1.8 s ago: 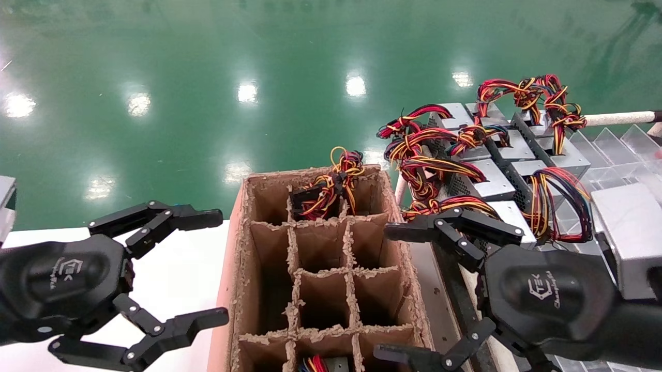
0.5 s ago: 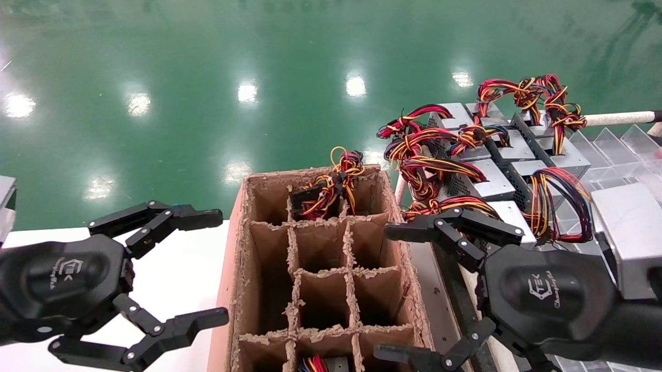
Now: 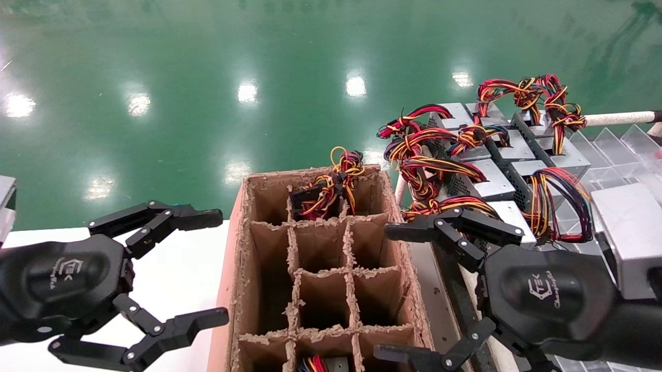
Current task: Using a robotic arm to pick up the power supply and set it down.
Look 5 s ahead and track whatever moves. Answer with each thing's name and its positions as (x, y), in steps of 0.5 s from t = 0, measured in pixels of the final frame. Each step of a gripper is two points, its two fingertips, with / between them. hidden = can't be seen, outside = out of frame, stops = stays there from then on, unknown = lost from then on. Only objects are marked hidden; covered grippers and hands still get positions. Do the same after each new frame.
gray power supply with colored cables: (357, 207) (357, 207) (357, 207) (357, 207) (357, 207) (356, 207) (356, 206) (358, 200) (367, 173) (409, 110) (527, 93)
robot's left gripper: (225, 313)/(220, 216) (226, 312)/(221, 217) (233, 299)/(228, 223) (241, 276)/(238, 239) (243, 261)/(242, 252) stops
robot's right gripper: (402, 355)/(403, 259) (400, 329)/(405, 242) (383, 213)/(403, 162) (358, 192)/(378, 153) (346, 196)/(365, 161) (349, 198)/(362, 172) (350, 195)/(356, 182) (355, 179)/(360, 171) (365, 130)/(369, 120) (443, 2)/outside outside

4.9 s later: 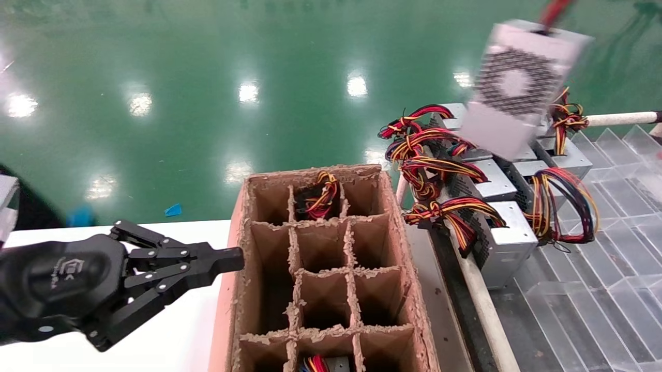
gray power supply with colored cables: (520, 85) (556, 127) (592, 169) (628, 212) (612, 204) (616, 207) (610, 215) (608, 214) (597, 217) stops
robot's right gripper: outside outside outside outside (640, 159)/(651, 148) (646, 158)/(657, 149) (634, 168)/(645, 159) (631, 168)/(645, 155) (628, 154)/(660, 123) (578, 166)/(618, 119) (512, 201)/(542, 149)

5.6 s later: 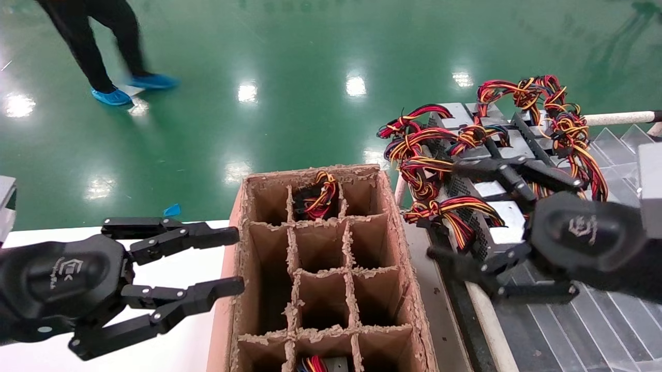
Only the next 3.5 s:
robot's left gripper: (242, 272)/(239, 242) (235, 295)/(230, 226) (227, 310)/(221, 217) stops
robot's right gripper: (448, 259)/(464, 194) (408, 336)/(412, 247) (399, 366)/(398, 266) (401, 358)/(402, 261) stops

